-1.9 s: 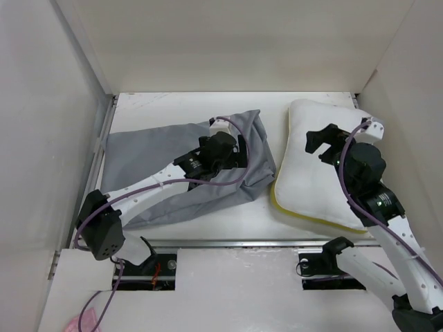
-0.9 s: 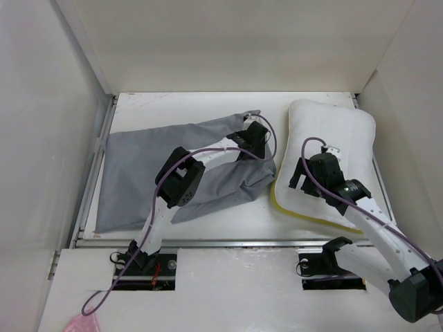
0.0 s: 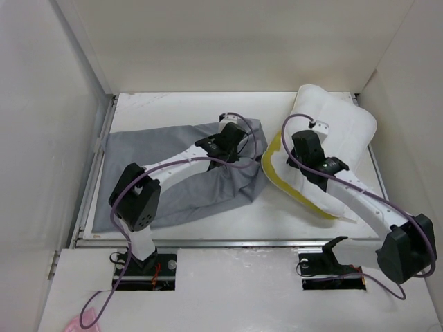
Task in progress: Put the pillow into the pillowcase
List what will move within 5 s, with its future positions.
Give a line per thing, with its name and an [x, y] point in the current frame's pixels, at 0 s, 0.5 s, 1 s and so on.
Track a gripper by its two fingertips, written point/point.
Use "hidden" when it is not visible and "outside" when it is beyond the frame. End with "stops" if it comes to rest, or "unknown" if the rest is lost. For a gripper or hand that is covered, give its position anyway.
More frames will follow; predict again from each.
white pillow with yellow edge: [321, 151] [316, 145] [291, 143] [286, 130] [287, 131] [287, 132] [287, 132] [286, 138] [285, 140] [283, 135] [289, 132]
grey pillowcase: [176, 173] [176, 174] [170, 174] [168, 172] [168, 173] [166, 176] [165, 176] [164, 178] [163, 178] [165, 172] [166, 171]
robot's left gripper: [230, 155]/[231, 155] [222, 149]/[222, 149] [228, 153]/[229, 153] [235, 165]/[235, 165] [216, 162]/[237, 163] [200, 117]/[219, 113] [215, 130]/[216, 130] [217, 124]/[218, 124] [221, 118]/[222, 118] [243, 130]/[244, 130] [235, 133]/[258, 138]
robot's right gripper: [293, 155]/[293, 155] [286, 142]/[286, 142] [255, 150]/[255, 150] [245, 114]/[245, 114] [234, 123]/[245, 127] [248, 117]/[266, 119] [239, 130]/[255, 128] [247, 132]/[247, 132] [247, 135]/[247, 135] [249, 121]/[249, 121] [249, 109]/[258, 113]

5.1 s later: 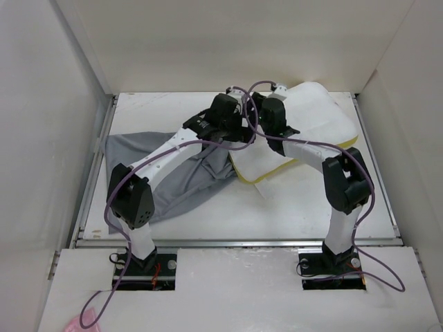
white pillow with yellow edge: [290, 131] [290, 131] [290, 131] [285, 151] [283, 155] [282, 156] [279, 152] [279, 152] [281, 155] [282, 161] [283, 161]
grey pillowcase: [166, 171] [167, 168] [167, 168] [161, 178] [157, 181] stops
robot's left gripper: [231, 133]/[255, 137] [208, 164]/[232, 163] [213, 187]/[218, 186] [191, 200]/[193, 199] [192, 174]/[216, 169] [213, 129]/[229, 129] [221, 119]/[224, 119] [220, 126]/[227, 127] [230, 131]/[232, 131] [247, 123]/[252, 126] [210, 123]/[228, 126]
robot's right gripper: [244, 105]/[258, 109] [252, 130]/[271, 132] [254, 136]/[272, 138] [246, 158]/[265, 159] [254, 174]/[277, 169] [237, 157]/[259, 150] [238, 149]/[241, 148] [240, 149]/[240, 149] [245, 153]/[245, 153] stops

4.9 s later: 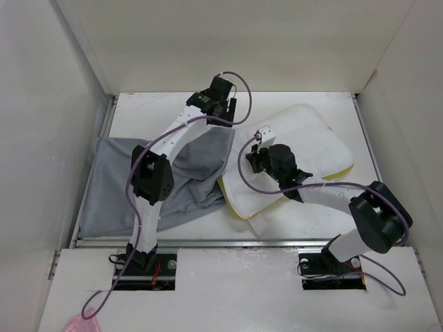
white pillow with yellow edge: [282, 161] [283, 161] [283, 161] [283, 160] [280, 156] [284, 156] [285, 156] [284, 150] [285, 145] [286, 140] [281, 136]
grey pillowcase: [154, 182] [154, 182] [154, 182] [154, 182] [171, 167] [173, 167] [173, 167] [171, 165] [175, 159] [179, 153] [180, 149]
robot's left gripper: [209, 121]/[227, 125] [224, 131]/[235, 134] [222, 136]/[236, 141] [231, 135]/[232, 135] [260, 137]/[261, 137] [233, 127]/[256, 134] [198, 168]/[223, 167] [197, 181]/[221, 178] [198, 181]/[219, 177] [207, 158]/[224, 153] [224, 159]/[225, 159]
robot's right gripper: [246, 154]/[246, 154] [246, 156]/[246, 156] [246, 156]/[246, 156] [245, 155]/[245, 155] [245, 146]/[245, 146] [243, 141]/[265, 138] [238, 179]/[259, 167] [244, 172]/[244, 172] [245, 154]/[245, 154] [249, 145]/[249, 145] [245, 134]/[245, 134]

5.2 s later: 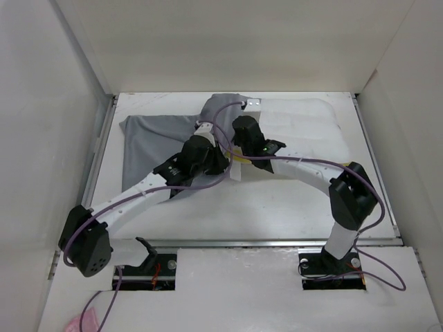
white pillow with yellow edge: [280, 135] [278, 135] [280, 138] [279, 137] [274, 136] [267, 145] [268, 153] [268, 154] [268, 152] [269, 144] [272, 136]
robot's left gripper: [228, 163]/[229, 163] [239, 181]/[240, 181] [228, 176]/[251, 179] [222, 126]/[246, 126] [228, 132]/[229, 132] [252, 139]/[253, 139] [231, 158]/[257, 160] [191, 196]/[215, 189] [184, 205]/[206, 194] [188, 197]/[210, 188] [188, 162]/[207, 156]
robot's right gripper: [242, 129]/[242, 129] [239, 131]/[239, 131] [236, 132]/[255, 138] [270, 131]/[291, 133] [271, 136]/[271, 136] [258, 142]/[258, 142] [264, 145]/[267, 147] [235, 162]/[257, 155] [230, 187]/[242, 179] [236, 161]/[236, 161] [239, 142]/[239, 142]

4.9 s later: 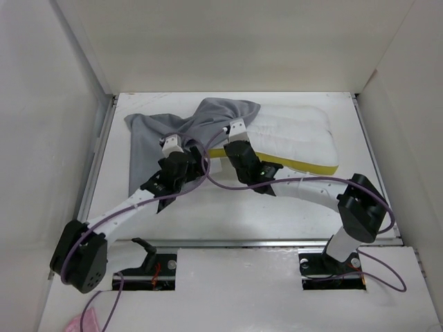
white pillow with yellow edge: [271, 137] [272, 133] [273, 132] [273, 131] [267, 129] [251, 125] [240, 131] [237, 133] [236, 133] [250, 141] [260, 153]
grey pillowcase: [182, 144] [184, 139] [184, 139] [184, 138] [180, 141] [169, 149] [164, 161] [163, 163] [162, 163] [173, 164] [186, 166]
robot's left gripper: [185, 170]/[206, 163] [197, 146]/[206, 145] [192, 146]/[204, 144] [194, 144]/[201, 143] [215, 147]/[216, 147] [233, 166]/[234, 166] [229, 178]/[248, 183] [207, 148]/[228, 145] [203, 150]/[204, 150] [246, 135]/[246, 135] [249, 141]/[272, 145]
robot's right gripper: [238, 145]/[238, 145] [240, 137]/[240, 137] [242, 136]/[242, 136] [243, 135]/[243, 135] [241, 121]/[241, 121] [229, 137]/[229, 137] [225, 149]/[245, 149] [246, 132]/[266, 132] [236, 137]/[236, 137] [242, 140]/[242, 140] [261, 151]/[265, 152]

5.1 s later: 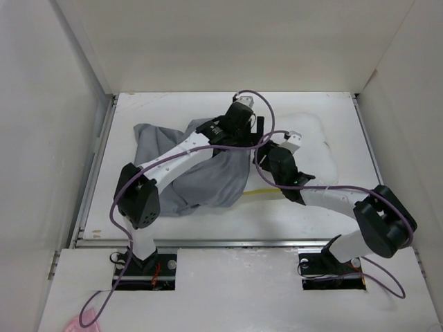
white pillow with yellow edge: [262, 156] [262, 156] [265, 146] [272, 130] [272, 129] [267, 127] [267, 127] [263, 129] [254, 133] [246, 137] [245, 137]
grey pillowcase: [189, 166] [189, 166] [189, 149] [190, 121] [190, 120] [184, 119] [181, 118] [180, 122] [179, 135] [177, 143] [174, 142]
robot's left gripper: [238, 142]/[262, 144] [210, 188]/[235, 185] [209, 152]/[232, 148] [195, 141]/[219, 138] [179, 160]/[203, 153] [193, 160]/[215, 156] [200, 140]/[221, 133] [215, 135]/[215, 134] [250, 165]/[251, 165] [246, 180]/[265, 188] [218, 144]/[243, 144]
robot's right gripper: [255, 150]/[269, 155] [260, 143]/[283, 147] [259, 150]/[281, 152] [243, 157]/[260, 142] [251, 140]/[253, 138] [248, 121]/[248, 121] [245, 124]/[245, 124] [243, 122]/[243, 122] [235, 128]/[235, 128] [230, 146]/[245, 145] [256, 136]/[274, 137]

